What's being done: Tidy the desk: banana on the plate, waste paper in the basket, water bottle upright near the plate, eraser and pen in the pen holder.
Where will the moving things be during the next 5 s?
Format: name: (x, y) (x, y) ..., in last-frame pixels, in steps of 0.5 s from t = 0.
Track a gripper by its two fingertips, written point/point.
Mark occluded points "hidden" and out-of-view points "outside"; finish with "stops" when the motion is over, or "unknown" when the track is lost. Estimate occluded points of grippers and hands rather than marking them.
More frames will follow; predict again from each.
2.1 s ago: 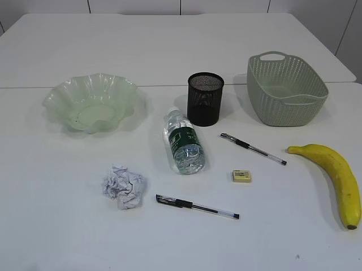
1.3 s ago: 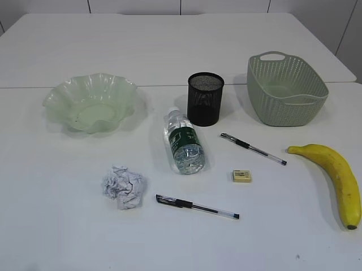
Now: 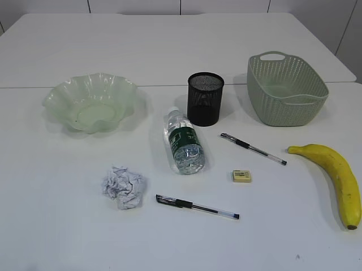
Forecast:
robot's right gripper: outside outside outside outside outside outside (348, 122)/outside (330, 136)/(357, 128) (332, 142)/(358, 136) (329, 146)/(354, 140) (331, 154)/(355, 149)

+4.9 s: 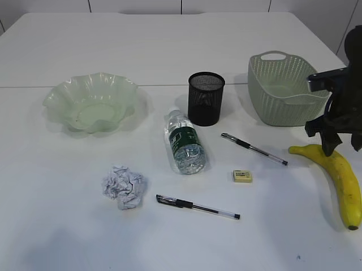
yellow banana: (339, 177) (339, 177) (339, 177) (339, 177) (339, 177) (336, 178) (332, 180) (333, 167) (325, 140) (284, 106) (250, 81)
robot's right gripper: (332, 152)/(356, 147) (327, 163)/(351, 158) (324, 162)/(347, 155) (322, 159)/(345, 152) (321, 166)/(343, 159) (324, 165)/(339, 161) (325, 172)/(340, 168) (327, 164)/(343, 161) (322, 133)/(338, 132) (277, 95)/(290, 94) (232, 61)/(240, 61)

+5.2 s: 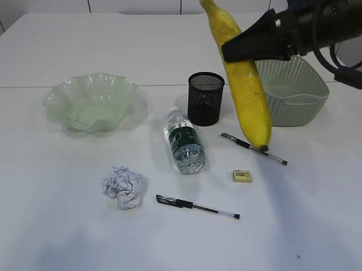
yellow banana: (242, 73) (233, 54) (231, 47) (230, 48) (224, 51) (217, 54) stops
robot's left gripper: outside outside outside outside outside outside outside outside/(17, 135) (26, 113)/(49, 130) (72, 113)/(87, 126) (92, 119)/(98, 128)
robot's right gripper: (227, 55)/(233, 56) (218, 31)/(223, 36) (216, 18)/(221, 22) (216, 18)/(221, 22) (206, 21)/(210, 25) (201, 23)/(205, 26) stops

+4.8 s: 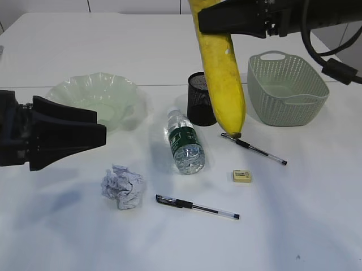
yellow banana: (217, 54) (215, 51) (198, 52) (186, 45) (174, 41) (161, 43) (154, 45) (149, 43) (137, 45) (129, 42) (130, 42)
robot's left gripper: (93, 123)/(101, 135) (90, 115)/(97, 122) (90, 114)/(96, 120) (95, 88)/(101, 91) (118, 68)/(122, 72) (136, 70)/(139, 73) (143, 57)/(146, 60) (143, 57)/(146, 61) (144, 49)/(147, 52) (156, 53)/(159, 57) (156, 52)/(158, 52)
robot's right gripper: (201, 24)/(205, 25) (200, 20)/(204, 21) (184, 15)/(188, 13) (173, 3)/(177, 1) outside outside outside outside outside outside outside

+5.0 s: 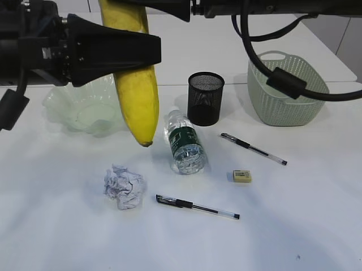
yellow banana: (130, 42) (130, 42) (130, 42) (129, 42) (129, 43) (129, 42) (129, 42) (129, 43) (128, 41) (124, 39) (114, 40)
robot's left gripper: (156, 52)/(158, 52) (156, 51)/(158, 51) (156, 51)/(158, 51) (156, 51)/(158, 51) (155, 53)/(158, 54) (155, 52)/(158, 53) (155, 52)/(157, 53) (155, 54)/(158, 55) (155, 48)/(158, 50) (147, 45)/(150, 47) (147, 48)/(150, 50)
robot's right gripper: outside outside outside outside outside outside outside outside outside/(116, 1) stops

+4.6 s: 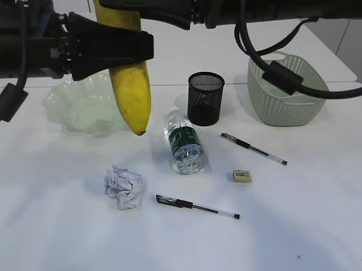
yellow banana: (122, 38) (111, 40) (100, 42) (88, 43) (75, 42) (62, 41) (47, 18) (33, 10) (19, 6) (17, 14) (27, 29)
robot's left gripper: (147, 45)/(150, 47) (142, 47)/(145, 48) (123, 44)/(124, 45) (109, 49)/(111, 51) (85, 43)/(87, 44) (83, 48)/(86, 50) (64, 26)/(72, 29) outside outside/(32, 1) (23, 19)/(37, 21) (28, 28)/(41, 29)
robot's right gripper: outside/(116, 2) outside/(117, 4) (104, 4)/(120, 11) (111, 8)/(130, 13) (122, 7)/(142, 11) (142, 5)/(156, 7) outside outside (229, 10)/(245, 9) stops

